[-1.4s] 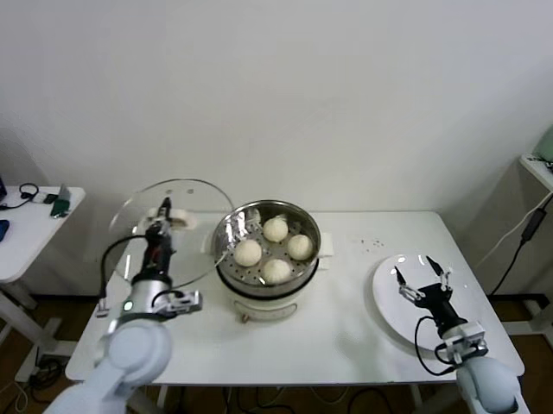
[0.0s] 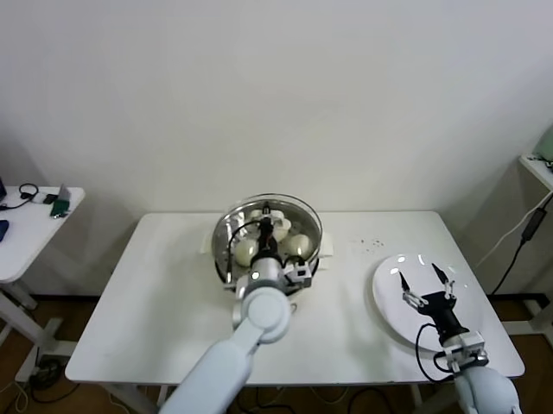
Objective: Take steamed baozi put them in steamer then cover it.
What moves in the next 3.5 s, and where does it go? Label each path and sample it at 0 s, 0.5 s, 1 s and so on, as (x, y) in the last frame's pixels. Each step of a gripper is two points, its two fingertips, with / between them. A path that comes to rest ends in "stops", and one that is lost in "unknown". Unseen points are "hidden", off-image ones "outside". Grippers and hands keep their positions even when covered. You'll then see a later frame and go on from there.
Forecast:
robot's left gripper: (264, 205)/(264, 207) (267, 209)/(267, 212) (264, 211)/(264, 213) (264, 213)/(264, 215) (259, 207)/(261, 224) (245, 208)/(253, 234) (198, 219)/(223, 243) (145, 251)/(183, 262)
robot's right gripper: (435, 266)/(402, 274) (436, 267)/(403, 274) (436, 269)/(403, 276) (437, 271)/(404, 278) (438, 272)/(405, 279) (437, 271)/(404, 278) (435, 271)/(402, 279) (427, 275)/(394, 283)

